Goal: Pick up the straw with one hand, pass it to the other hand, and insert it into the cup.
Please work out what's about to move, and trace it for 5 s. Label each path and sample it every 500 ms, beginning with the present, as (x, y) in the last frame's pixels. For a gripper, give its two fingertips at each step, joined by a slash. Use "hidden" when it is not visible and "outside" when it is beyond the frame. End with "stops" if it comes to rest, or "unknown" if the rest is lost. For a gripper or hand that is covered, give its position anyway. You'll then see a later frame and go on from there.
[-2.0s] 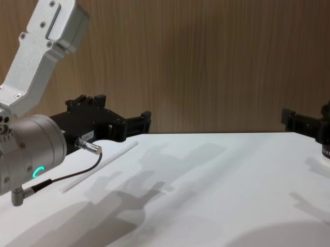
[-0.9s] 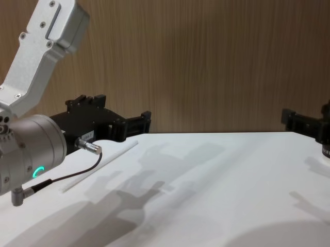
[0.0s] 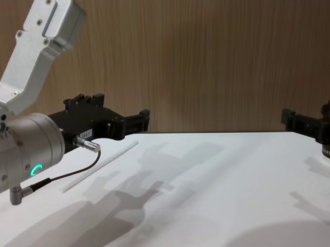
left gripper: (100, 101)/(146, 118) (90, 103)/(137, 115) (79, 108)/(125, 119) (71, 115)/(116, 126) (63, 127)/(109, 137) (57, 139)/(102, 147) (61, 142)/(106, 148) (64, 144)/(111, 149) (68, 147)/(114, 152) (71, 150)/(114, 156) (73, 151)/(116, 157)

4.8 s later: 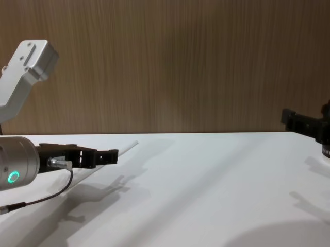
left gripper: (72, 151)/(115, 156) (75, 151)/(117, 158) (79, 152)/(121, 159) (84, 154)/(126, 161) (87, 158)/(129, 164) (82, 159)/(124, 162) (77, 161)/(119, 163) (76, 164)/(117, 167) (77, 165)/(113, 168) (79, 166)/(111, 169) (81, 166)/(108, 169)

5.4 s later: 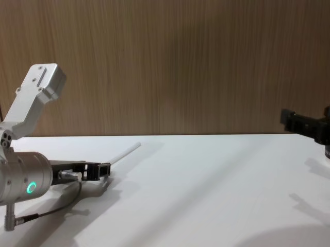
white straw: (103, 168) (103, 168) (103, 168) (102, 168) (101, 168) (101, 167) (100, 165) (101, 160) (105, 136) (114, 99) (125, 51)
left gripper: (83, 167)/(107, 169) (85, 167)/(105, 169) (87, 168)/(103, 169) (89, 168)/(100, 169) (92, 168)/(99, 169) (93, 168)/(98, 169) (94, 169)/(98, 169) (94, 164)/(98, 165) (97, 140)/(102, 142) (104, 105)/(109, 107) (116, 55)/(122, 57)

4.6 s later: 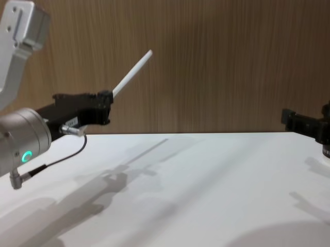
white straw: (115, 91) (128, 41) (141, 0) (147, 0) (151, 0) stops
left gripper: (105, 98)/(111, 99) (119, 44)/(125, 46) (134, 0)/(140, 0) outside outside outside outside outside outside outside outside
right gripper: (285, 117)/(329, 105) (285, 117)/(329, 105) (285, 117)/(329, 105) (285, 117)/(329, 105) (285, 117)/(329, 105) (285, 117)/(329, 105) (285, 117)/(329, 105) (285, 116)/(329, 105) (286, 116)/(329, 105) (288, 103)/(329, 95) (286, 79)/(329, 77)

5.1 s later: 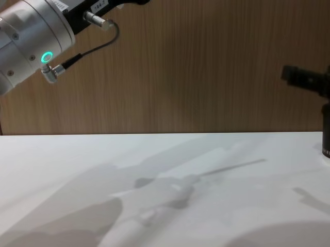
right gripper: (285, 74)/(329, 73) (270, 57)/(318, 61) (258, 38)/(308, 44) (250, 12)/(296, 22) (247, 0)/(285, 1) outside outside outside outside outside outside

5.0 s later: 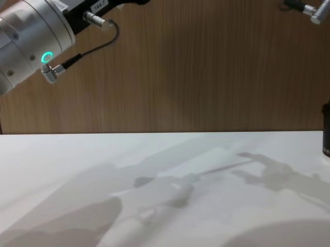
white straw: (152, 0) (152, 0) hidden hidden (167, 0) (170, 1) (198, 8) (237, 14) (282, 18) (326, 24) hidden

